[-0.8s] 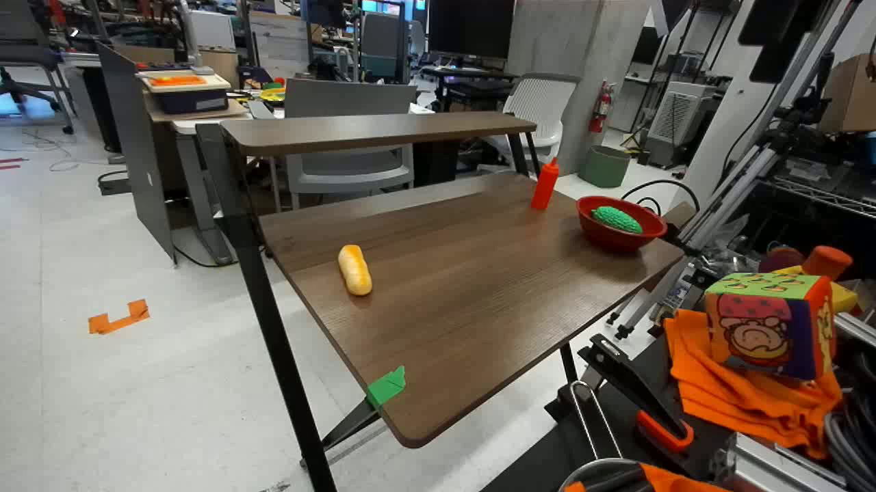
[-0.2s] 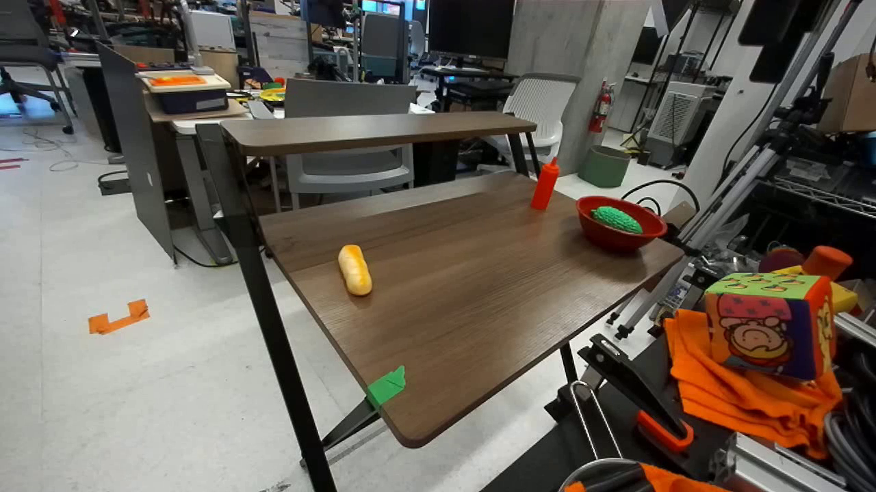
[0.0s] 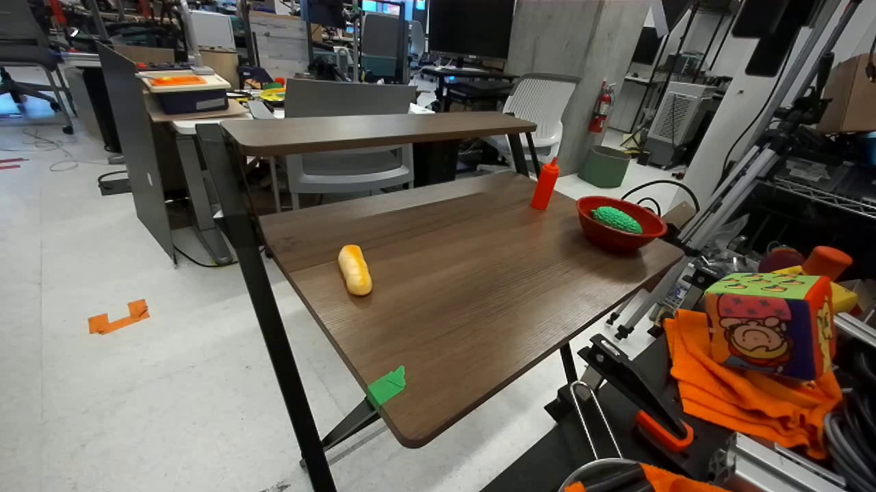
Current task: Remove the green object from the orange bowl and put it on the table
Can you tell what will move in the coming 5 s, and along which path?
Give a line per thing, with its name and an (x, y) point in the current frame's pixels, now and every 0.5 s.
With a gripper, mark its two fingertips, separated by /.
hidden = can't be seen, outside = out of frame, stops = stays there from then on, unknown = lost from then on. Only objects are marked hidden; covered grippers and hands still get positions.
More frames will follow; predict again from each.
gripper: (760, 73)/(751, 37) (692, 57)/(662, 31) (647, 105)/(620, 96) (630, 151)/(606, 151) (633, 180)/(613, 187) (622, 190)/(603, 202) (623, 202)/(605, 217) (623, 203)/(606, 220) (613, 206)/(596, 226) (618, 207)/(602, 229) (627, 214)/(612, 237)

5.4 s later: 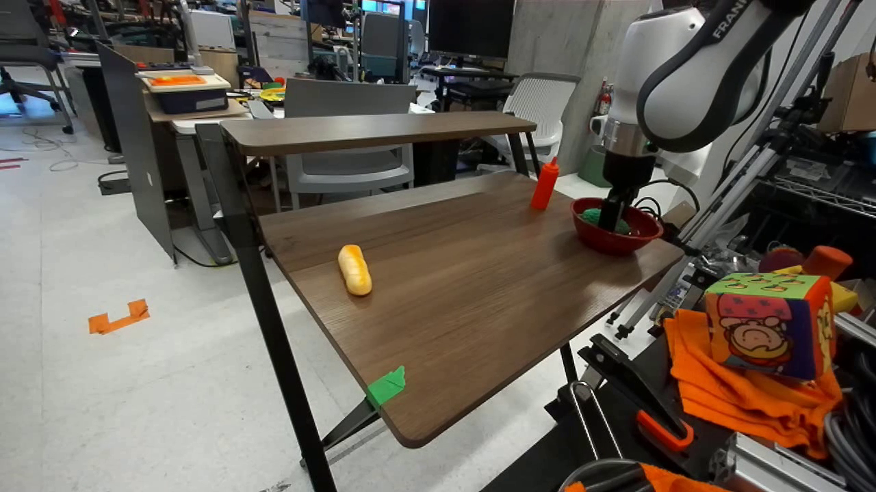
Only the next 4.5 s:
green bumpy toy gourd: (606, 221) (600, 219) (600, 219) (619, 189) (600, 146) (519, 148) (488, 205) (467, 254) stops
gripper: (619, 221)/(605, 244) (608, 228)/(602, 240) (610, 229)/(604, 240) (634, 197)/(626, 207) (611, 163)/(601, 169) (533, 165)/(521, 170) (476, 227)/(461, 235) (482, 262)/(465, 273) (492, 252)/(460, 269) (529, 184)/(486, 189)

